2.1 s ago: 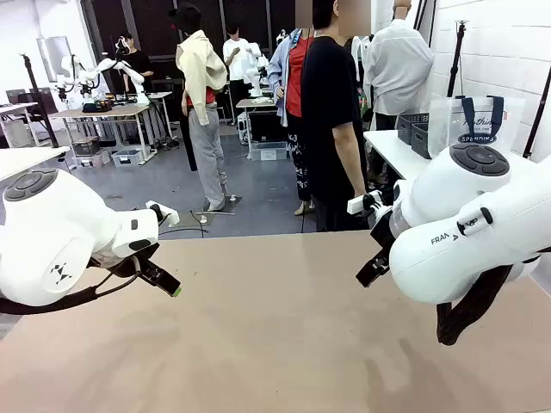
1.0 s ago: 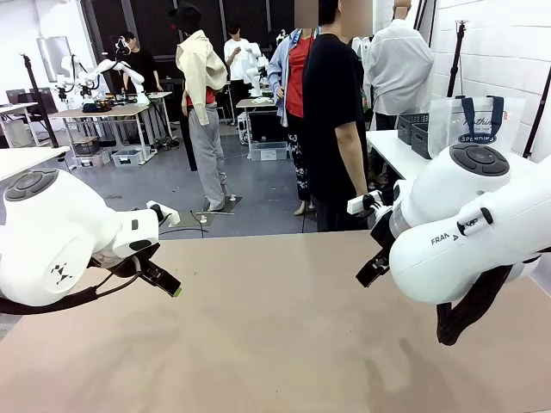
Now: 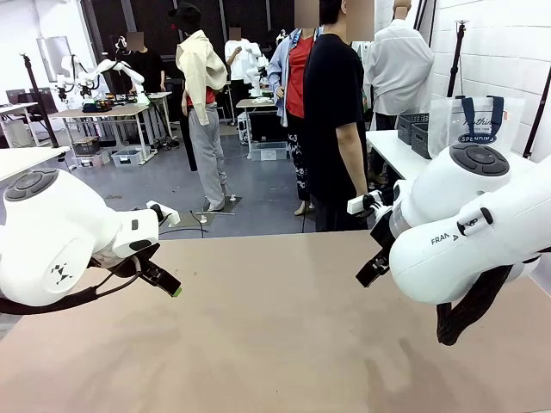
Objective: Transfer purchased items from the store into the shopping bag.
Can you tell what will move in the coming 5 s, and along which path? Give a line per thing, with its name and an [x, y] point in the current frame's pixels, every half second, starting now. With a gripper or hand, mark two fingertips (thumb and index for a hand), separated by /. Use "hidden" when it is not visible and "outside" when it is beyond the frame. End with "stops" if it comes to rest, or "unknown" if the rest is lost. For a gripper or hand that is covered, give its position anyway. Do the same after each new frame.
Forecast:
translucent shopping bag with navy handles: [474, 132] [474, 132] hidden [474, 132] [474, 132] [474, 132] [473, 130] [449, 125] [399, 137] [330, 178] [275, 218]
hand on the left: [371, 209]/[364, 215] [371, 209]/[364, 215] [371, 208]/[364, 213] [373, 204]/[366, 210] [408, 157]/[407, 162] [437, 120]/[443, 126] [443, 114]/[449, 120] [420, 114]/[424, 121] [370, 124]/[371, 132] [303, 145]/[301, 154] [253, 165]/[248, 175]
hand on the right: outside outside outside outside outside outside outside outside [372, 152]/[380, 166] [335, 179]/[343, 199] [305, 203]/[314, 230]
robot's left gripper: [177, 294]/[150, 277] [196, 297]/[170, 282] [185, 268]/[163, 251] [179, 255]/[158, 237] [191, 262]/[169, 243] stops
robot's right gripper: [390, 263]/[362, 284] [379, 271]/[351, 293] [376, 248]/[350, 271] [378, 221]/[354, 245] [380, 230]/[358, 253] stops

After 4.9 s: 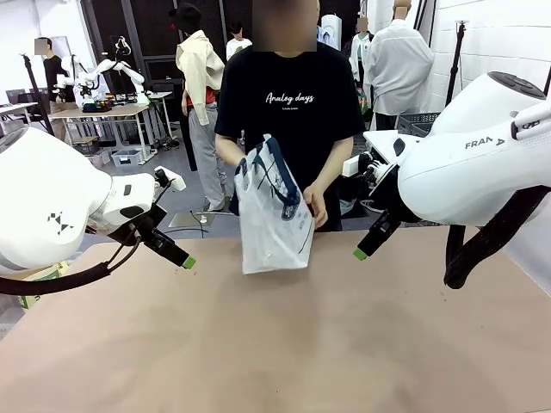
translucent shopping bag with navy handles: [275, 211] [279, 244] [279, 252] stops
hand on the left: [250, 161]/[245, 171] [265, 182]/[260, 191] [263, 182]/[259, 196] [267, 193]/[263, 206] [269, 200]/[264, 212] [275, 214]/[270, 225] [321, 234]/[315, 242] [369, 214]/[359, 224] [402, 180]/[405, 185] [431, 144]/[451, 144] [428, 143]/[447, 145]
hand on the right: [306, 200]/[314, 226] [303, 213]/[313, 247] [320, 204]/[331, 231] [358, 209]/[364, 225] [372, 211]/[377, 222] [347, 203]/[352, 210] [346, 184]/[350, 191] [393, 141]/[401, 145] [408, 133]/[417, 139] [412, 136]/[422, 145] [412, 137]/[420, 148]
robot's left gripper: [191, 265]/[170, 246] [191, 265]/[170, 246] [191, 265]/[170, 246] [191, 265]/[170, 246] [194, 258]/[170, 242] [198, 212]/[166, 205] [212, 177]/[177, 176] [215, 177]/[180, 176] [226, 175]/[184, 183] [231, 177]/[188, 188] [245, 172]/[204, 183]
robot's right gripper: [378, 232]/[357, 255] [378, 232]/[357, 255] [378, 232]/[357, 255] [378, 232]/[357, 255] [375, 224]/[352, 245] [362, 186]/[332, 199] [340, 157]/[307, 166] [339, 154]/[307, 163] [331, 171]/[294, 175] [329, 179]/[290, 181] [325, 172]/[287, 172]

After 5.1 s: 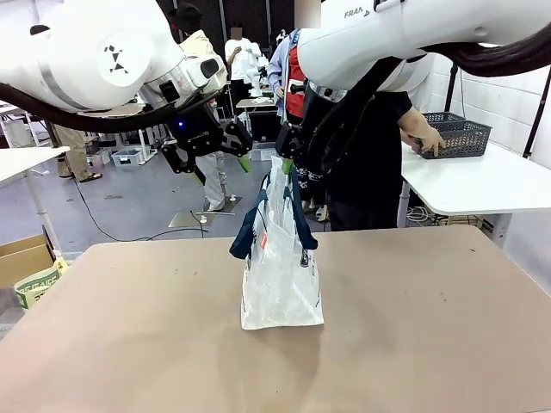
translucent shopping bag with navy handles: [279, 253] [279, 253] [279, 253] [279, 253] [278, 251] [277, 247] [270, 243] [264, 240] [268, 243] [271, 245] [272, 246]
dark gray plastic basket: [450, 139] [458, 133] [468, 139] [450, 163] [418, 201] [424, 227] [439, 245] [448, 260] [451, 267] stops
brown spiral notebook: hidden hidden hidden [442, 171] [411, 203] [416, 227] [428, 243] [433, 255] [437, 262] stops
hand on the left: [427, 143]/[446, 145] [430, 142]/[447, 143] [427, 143]/[446, 148] [391, 154]/[405, 169] [362, 175]/[366, 195] [367, 188]/[365, 214] [378, 199]/[376, 227] [385, 208]/[381, 239] [389, 215]/[381, 244] outside outside
hand on the right: [412, 138]/[420, 148] [416, 136]/[426, 146] outside [405, 142]/[408, 153] [387, 166]/[391, 179] [395, 182]/[401, 198] [408, 193]/[416, 209] [416, 203]/[425, 217] [418, 205]/[428, 223] [413, 208]/[425, 223] [407, 215]/[414, 226]
robot's left gripper: [248, 171]/[207, 182] [260, 177]/[220, 190] [272, 184]/[233, 197] [272, 193]/[234, 205] [264, 200]/[227, 210] [250, 204]/[229, 210] [219, 209]/[217, 210] [199, 207]/[198, 207] [198, 217]/[198, 217] stops
robot's right gripper: [323, 172]/[285, 172] [317, 180]/[280, 179] [316, 189]/[280, 186] [317, 194]/[282, 191] [311, 197]/[278, 195] [303, 202]/[286, 201] [309, 201]/[308, 201] [327, 201]/[326, 201] [331, 204]/[331, 204] [336, 206]/[336, 206] [337, 209]/[337, 209]

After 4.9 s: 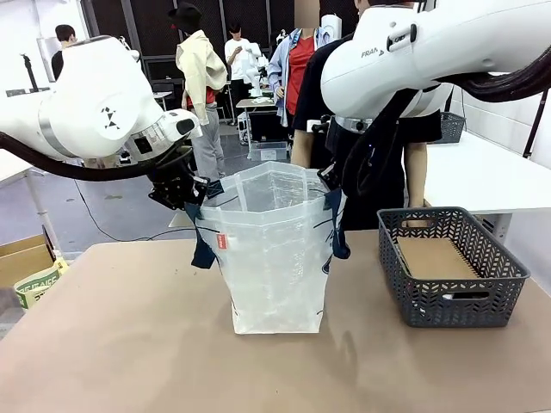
brown spiral notebook: [437, 262] [437, 262] [437, 262] [437, 262] [437, 262] [437, 262] [416, 232] [389, 194] hidden [343, 161] [343, 161]
hand on the left: outside outside outside outside outside outside outside [356, 158]/[362, 171] [341, 154]/[344, 168] [323, 147]/[329, 165] [320, 145]/[328, 164]
hand on the right: [411, 215]/[418, 225] [393, 216]/[398, 226] [383, 215]/[388, 226] [397, 215]/[406, 225] [395, 207]/[408, 216] [415, 239]/[447, 249] [409, 213]/[433, 225] [395, 172]/[402, 184] [420, 188]/[437, 201] [439, 262]/[469, 266] [436, 278]/[474, 288]

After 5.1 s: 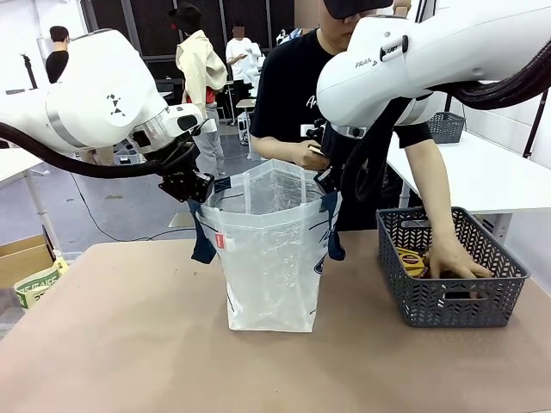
brown spiral notebook: [343, 161] [342, 158] [315, 175] [288, 192] [262, 209] [270, 277] [272, 292] stops
white and blue glue stick: hidden [453, 294] [403, 230] [354, 166] [304, 102] [268, 129] [256, 187] [245, 312] stops
black stapler: [462, 282] [462, 288] [412, 230] [361, 171] [311, 113] [279, 123] [256, 181] hidden hidden hidden hidden
hand on the left: [320, 145]/[328, 163] [319, 145]/[328, 161] [290, 162]/[290, 179] [262, 180]/[253, 196] [234, 198]/[215, 214] [237, 129]/[231, 149] [252, 124]/[249, 141] [274, 134]/[273, 150] [350, 173]/[350, 188] [422, 256]/[415, 273] [434, 256]/[429, 267]
hand on the right: [435, 278]/[474, 290] [441, 281]/[474, 296] [396, 223]/[420, 237] [351, 165]/[365, 177] [307, 107]/[310, 118] [271, 126]/[275, 139] [249, 174]/[256, 195] [293, 152]/[290, 165] [416, 236]/[433, 247] [422, 274]/[440, 284] [438, 264]/[457, 277]

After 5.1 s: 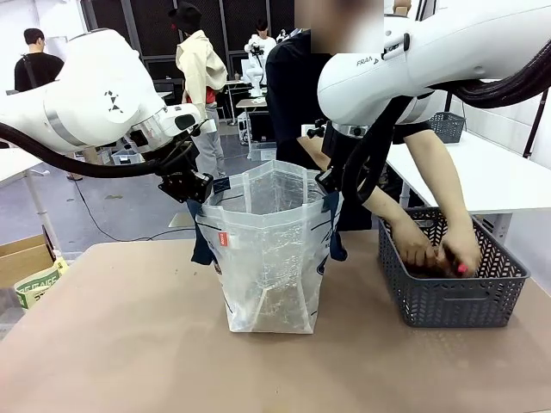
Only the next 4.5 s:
yellow tape measure: hidden hidden [405, 219] hidden hidden [257, 132] [248, 165] [269, 268] [257, 297] [257, 297]
yellow and black utility knife: hidden hidden [428, 218] hidden hidden [258, 134] [248, 183] [271, 274] [277, 284] [277, 284]
black-handled scissors: [451, 261] [463, 211] [476, 160] hidden hidden [271, 155] [273, 185] hidden hidden hidden
small red tape roll: hidden hidden [452, 274] [443, 271] [437, 269] stops
hand on the left: [437, 256]/[431, 266] [431, 237]/[425, 250] [426, 218]/[418, 234] [372, 178]/[369, 192] [311, 144]/[304, 159] [265, 125]/[249, 145] [263, 165]/[241, 182] [268, 179]/[247, 211] [287, 141]/[267, 157] [385, 227]/[368, 240]
hand on the right: [441, 262]/[461, 276] [454, 214]/[468, 220] [467, 166]/[476, 164] outside outside [266, 145]/[272, 157] [263, 169]/[279, 183] [271, 176]/[270, 197] outside [422, 240]/[433, 250]

